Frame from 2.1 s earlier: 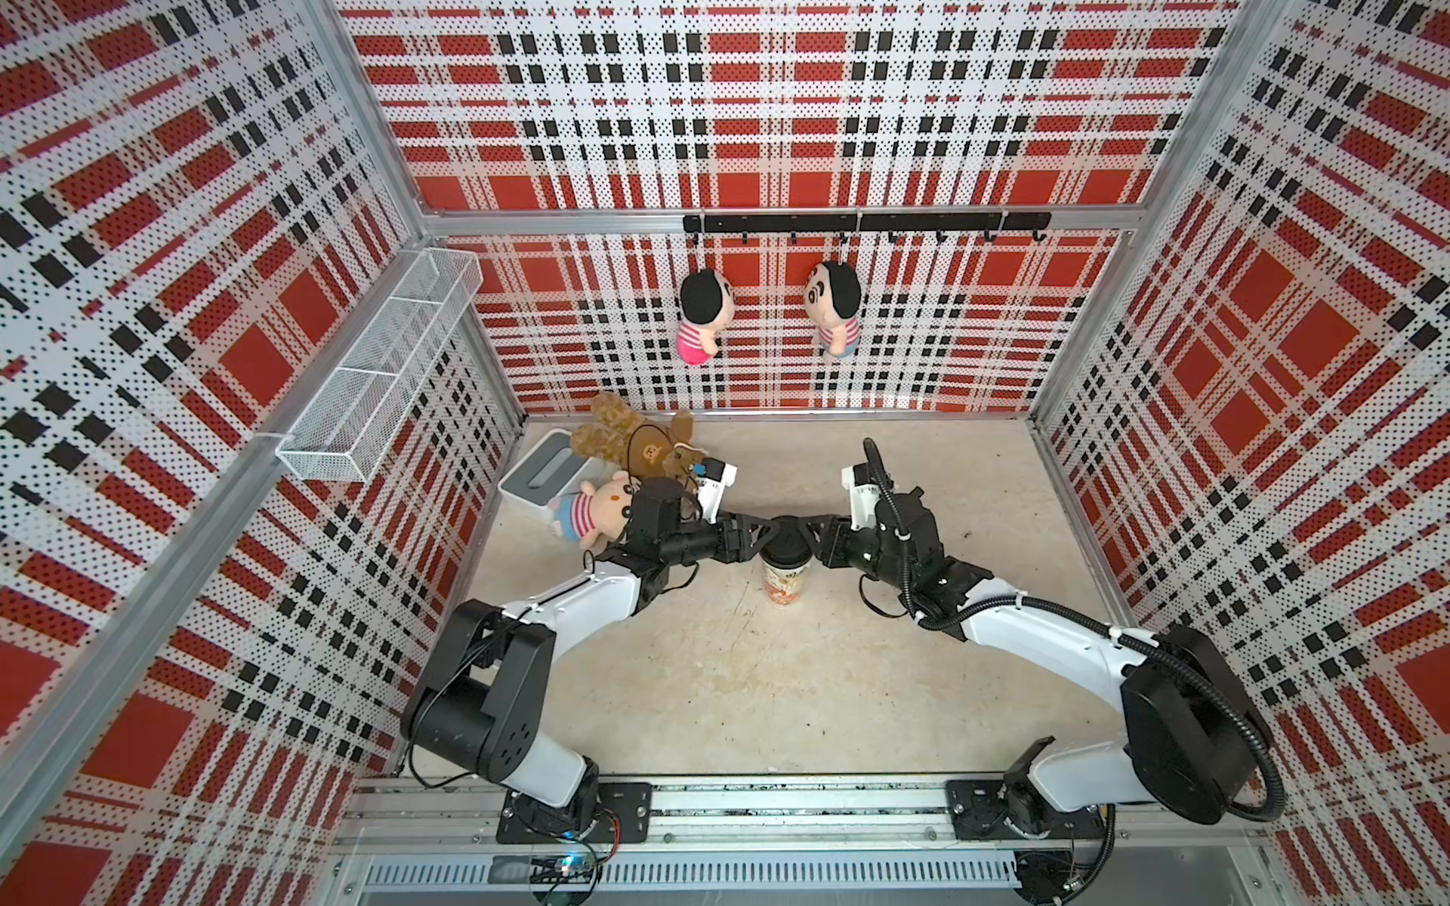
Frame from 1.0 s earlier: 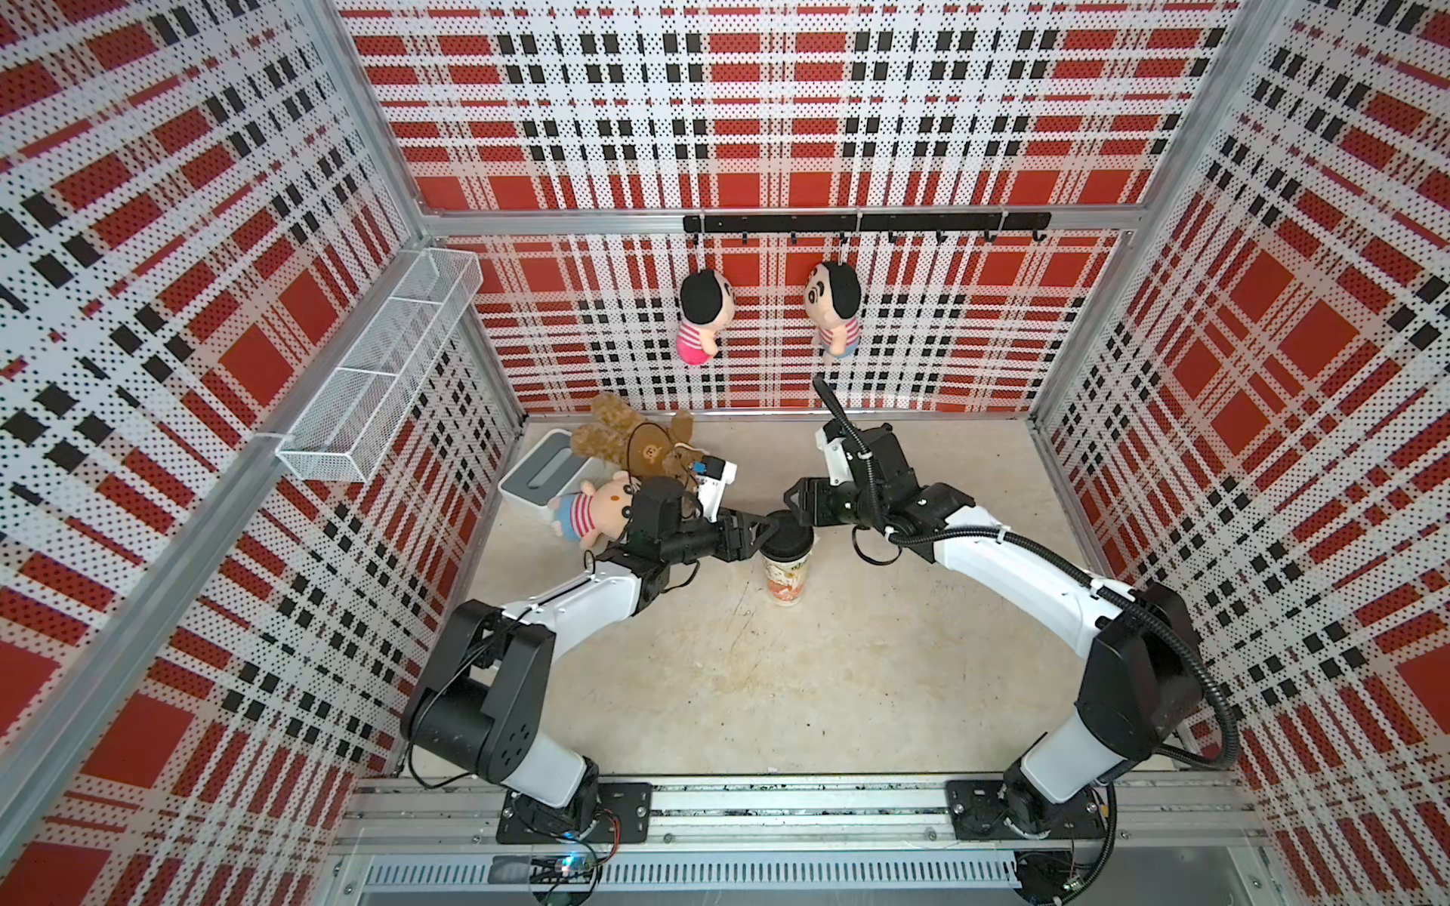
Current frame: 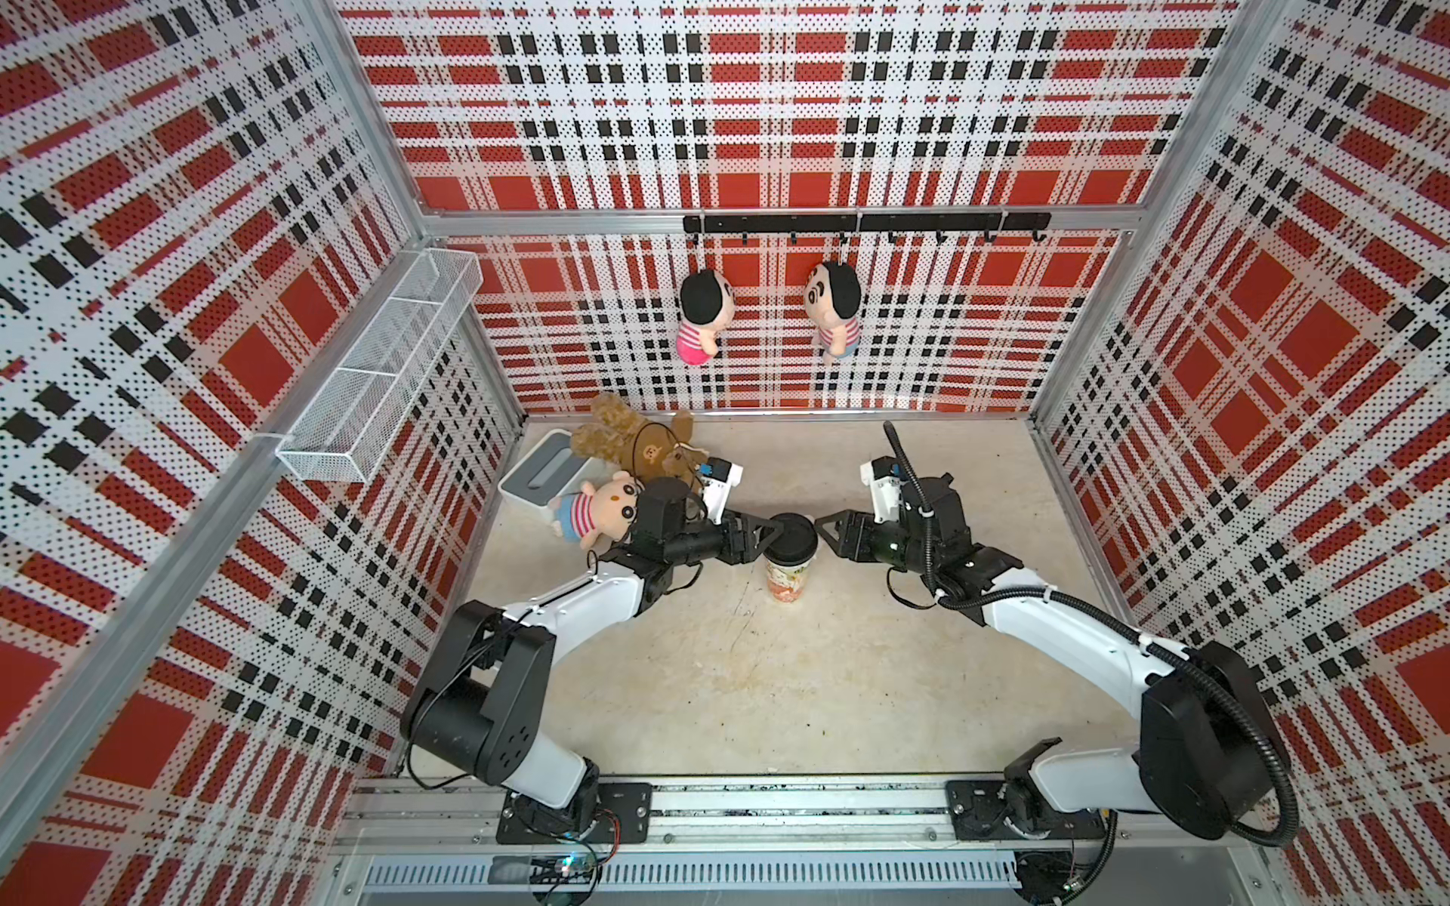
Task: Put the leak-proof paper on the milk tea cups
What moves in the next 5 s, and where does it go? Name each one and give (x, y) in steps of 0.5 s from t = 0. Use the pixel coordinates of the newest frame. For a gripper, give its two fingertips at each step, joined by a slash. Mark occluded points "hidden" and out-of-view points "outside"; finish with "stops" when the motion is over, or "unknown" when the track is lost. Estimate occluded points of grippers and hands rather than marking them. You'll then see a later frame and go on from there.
robot's left gripper: (759, 524)/(780, 530) (759, 524)/(780, 530) (758, 524)/(780, 530) (758, 523)/(779, 529) (760, 524)/(781, 528) (747, 511)/(764, 510) (749, 531)/(763, 528) (752, 538)/(764, 536) (720, 614)/(736, 608) (725, 525)/(749, 522) (761, 513)/(789, 518)
robot's right gripper: (816, 523)/(836, 525) (814, 531)/(830, 533) (819, 539)/(828, 540) (813, 521)/(836, 522) (801, 523)/(818, 523) (801, 521)/(813, 521) (801, 521)/(812, 520) (798, 520)/(809, 519) (799, 519)/(809, 517) (794, 516)/(804, 514) (786, 510)/(801, 506)

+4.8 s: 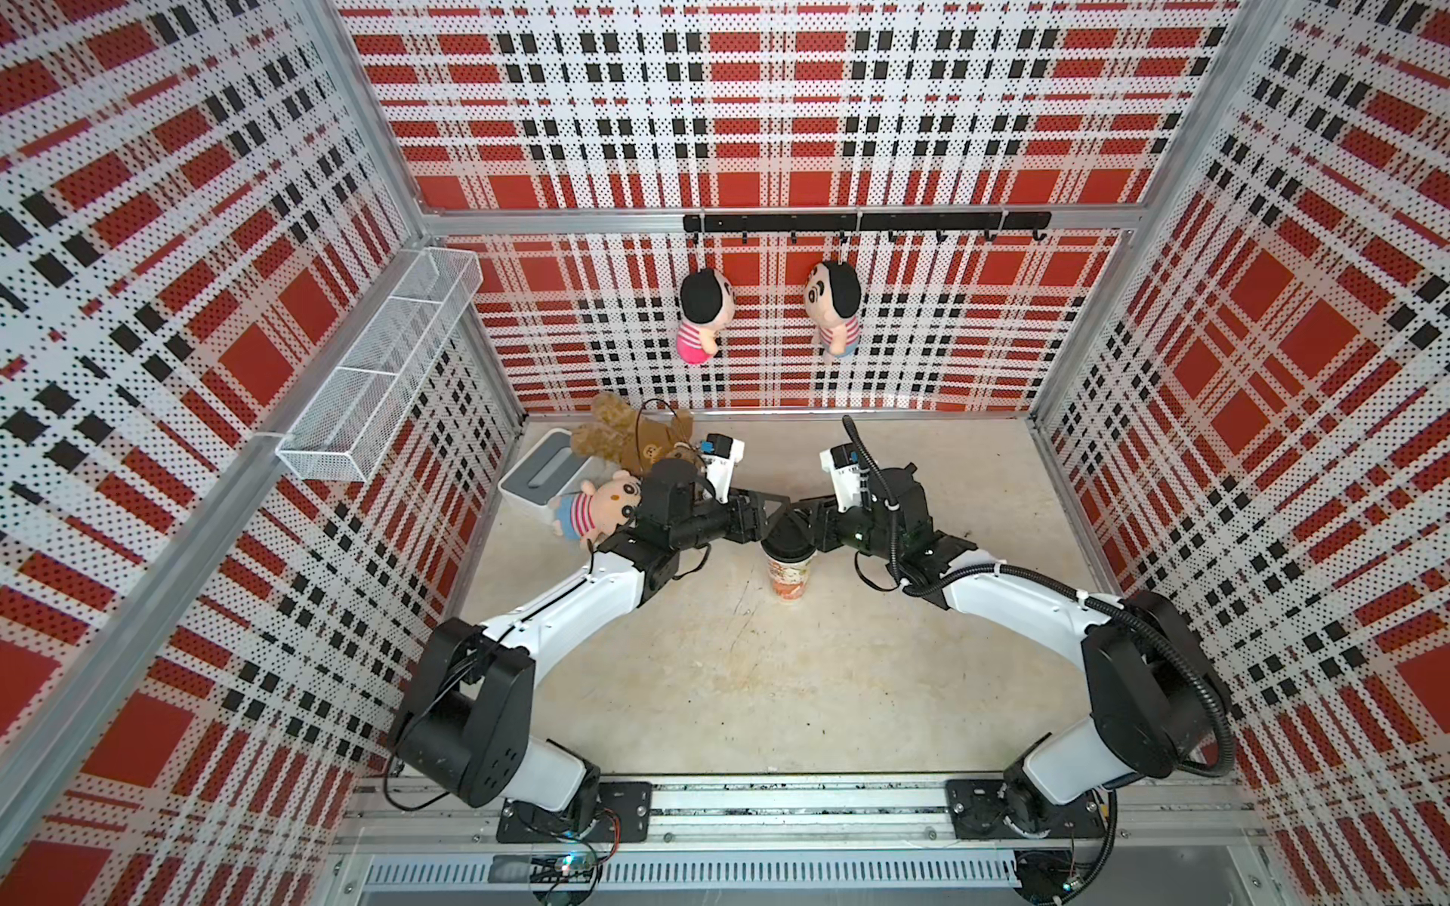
robot's right gripper: (786, 511)/(799, 507) (789, 507)/(807, 502) (803, 499)/(826, 495) (816, 559)/(834, 559) (812, 551)/(827, 553) (823, 585)/(840, 589) (806, 538)/(822, 539) (804, 539)/(820, 540) (809, 542)/(820, 543) (806, 542)/(818, 543) (805, 582)/(816, 586)

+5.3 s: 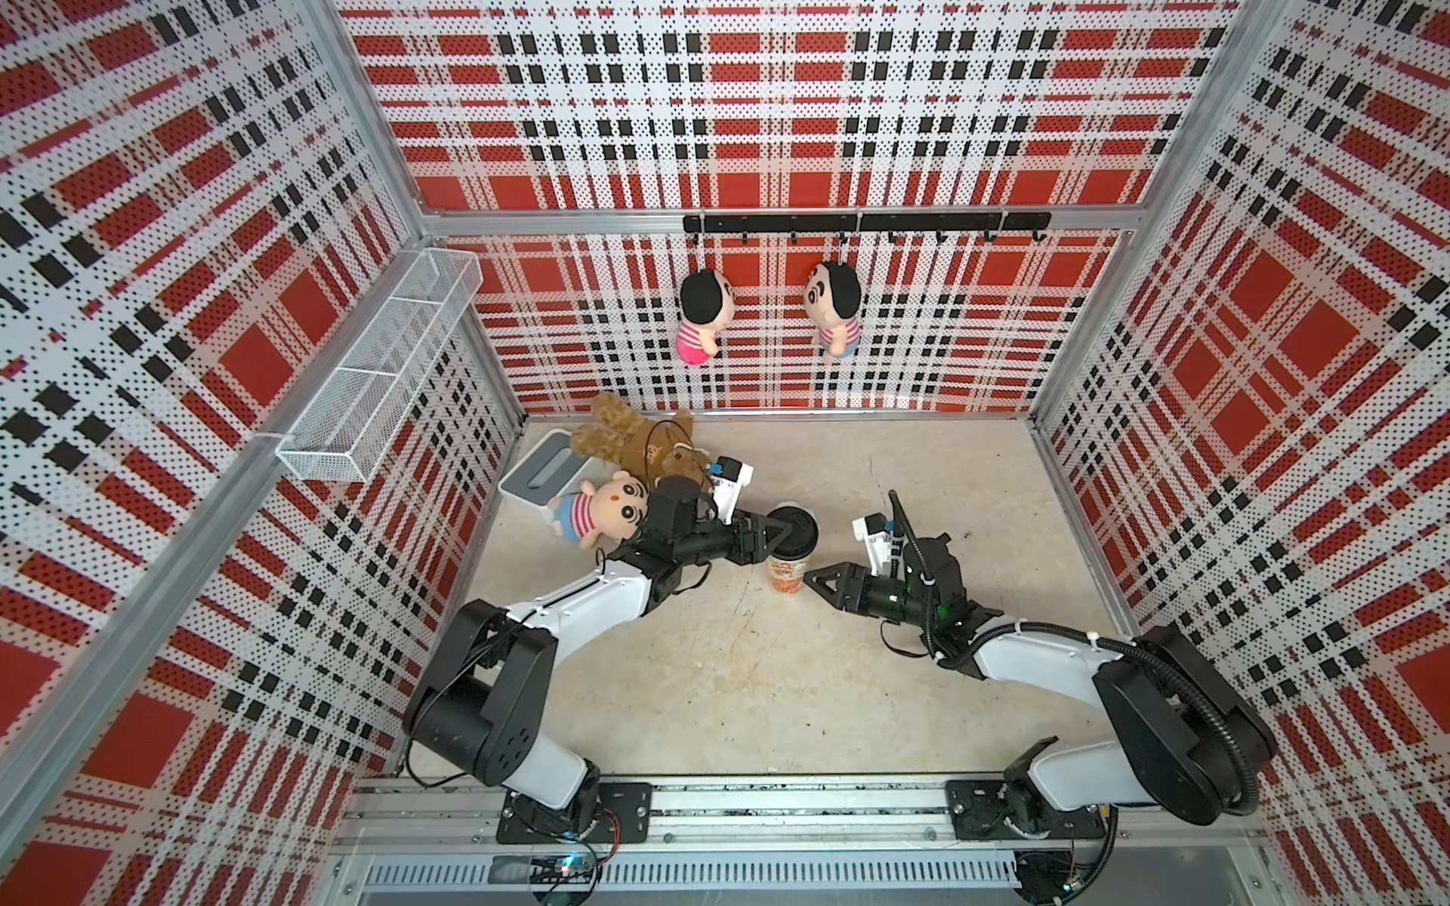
robot's left gripper: (768, 522)/(790, 529) (768, 522)/(790, 529) (765, 519)/(788, 526) (765, 519)/(787, 526) (766, 521)/(788, 528) (770, 520)/(791, 525) (748, 495)/(763, 494) (754, 508)/(765, 505) (758, 518)/(768, 513) (751, 520)/(763, 518) (739, 568)/(753, 562)
robot's right gripper: (804, 577)/(816, 581) (805, 552)/(816, 555) (804, 542)/(812, 546) (805, 542)/(817, 547) (797, 501)/(815, 503) (796, 516)/(813, 518) stops

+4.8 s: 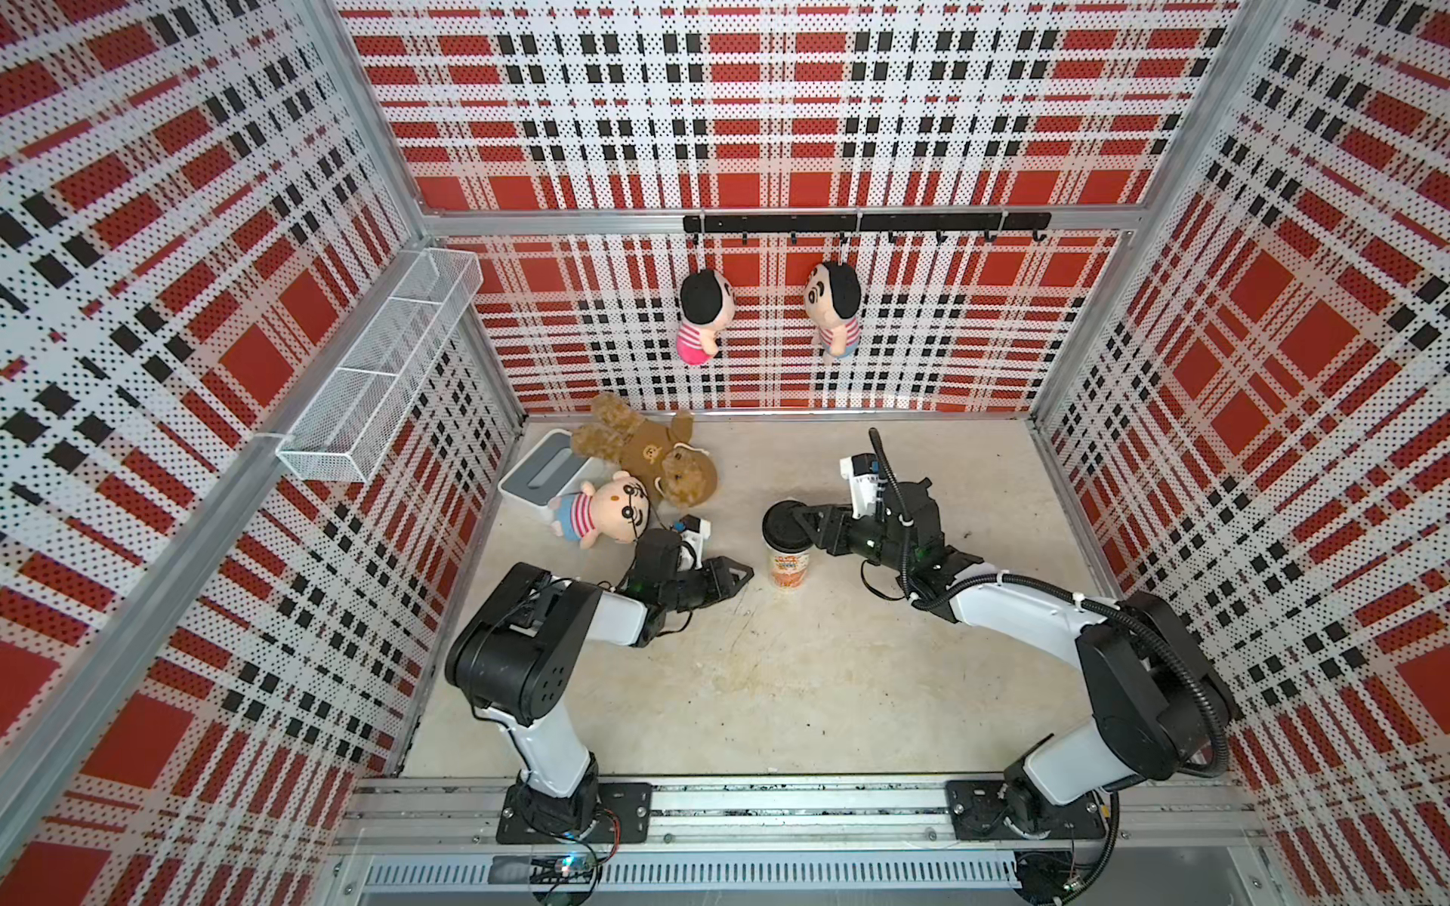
robot's left gripper: (740, 576)/(753, 571) (733, 529)/(753, 523) (719, 517)/(742, 511) (748, 508)/(772, 508) (755, 520)/(774, 520) (759, 524)/(773, 525) (762, 524)/(772, 525) (758, 538)/(772, 538) (753, 544)/(763, 542) (737, 554)/(752, 548) (754, 504)/(779, 504)

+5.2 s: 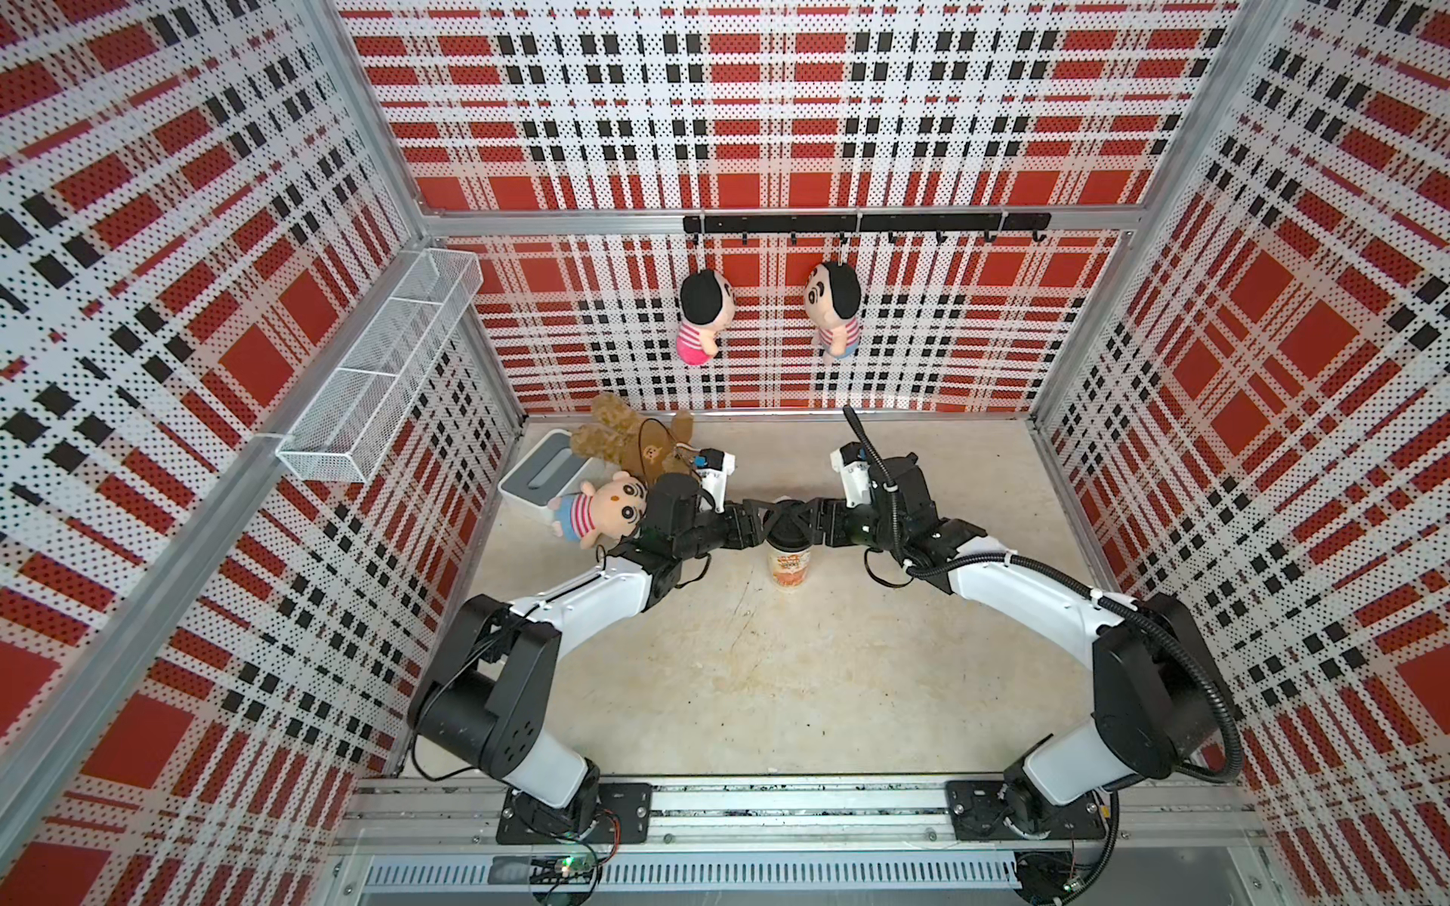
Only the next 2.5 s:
robot's left gripper: (754, 509)/(781, 510) (757, 506)/(785, 508) (759, 496)/(789, 498) (710, 481)/(749, 479) (565, 540)/(621, 517) (523, 569)/(580, 546)
robot's right gripper: (791, 514)/(820, 512) (794, 511)/(825, 510) (797, 502)/(830, 501) (818, 491)/(854, 490) (914, 509)/(973, 517) (950, 537)/(1010, 545)

